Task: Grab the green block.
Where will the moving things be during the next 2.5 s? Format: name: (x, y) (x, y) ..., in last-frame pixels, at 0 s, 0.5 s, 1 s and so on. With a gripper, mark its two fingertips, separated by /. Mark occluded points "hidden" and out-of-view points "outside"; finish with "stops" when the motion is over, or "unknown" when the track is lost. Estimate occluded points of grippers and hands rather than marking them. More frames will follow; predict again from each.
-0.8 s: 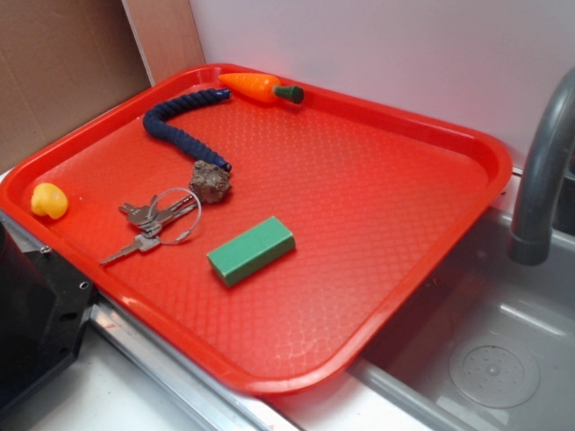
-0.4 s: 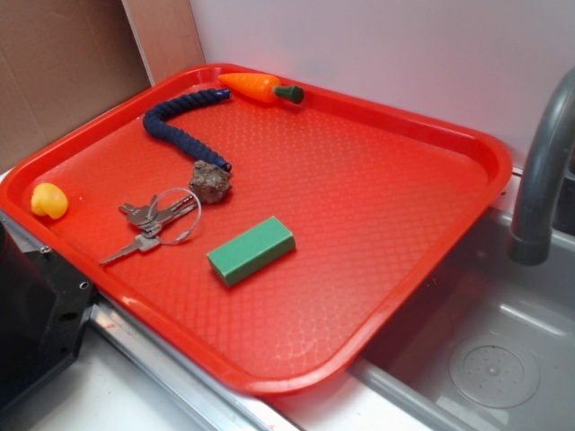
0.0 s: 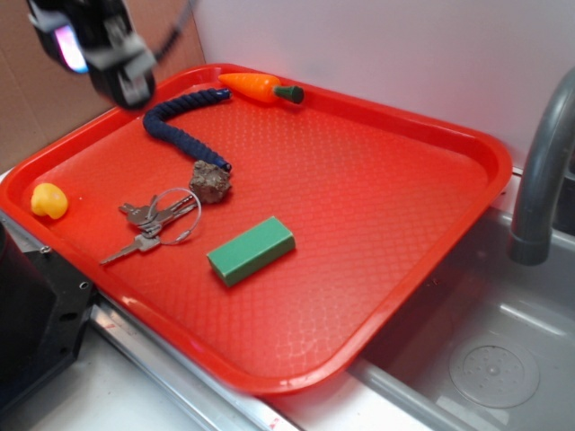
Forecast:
green block: (252, 251) (252, 251) (252, 251) (255, 252) (271, 257) (272, 253)
robot's right gripper: (95, 81)/(140, 109) (202, 225)/(234, 262) (205, 227)/(237, 264) (224, 244)/(259, 291) (259, 257)/(290, 300) (220, 243)/(247, 272)

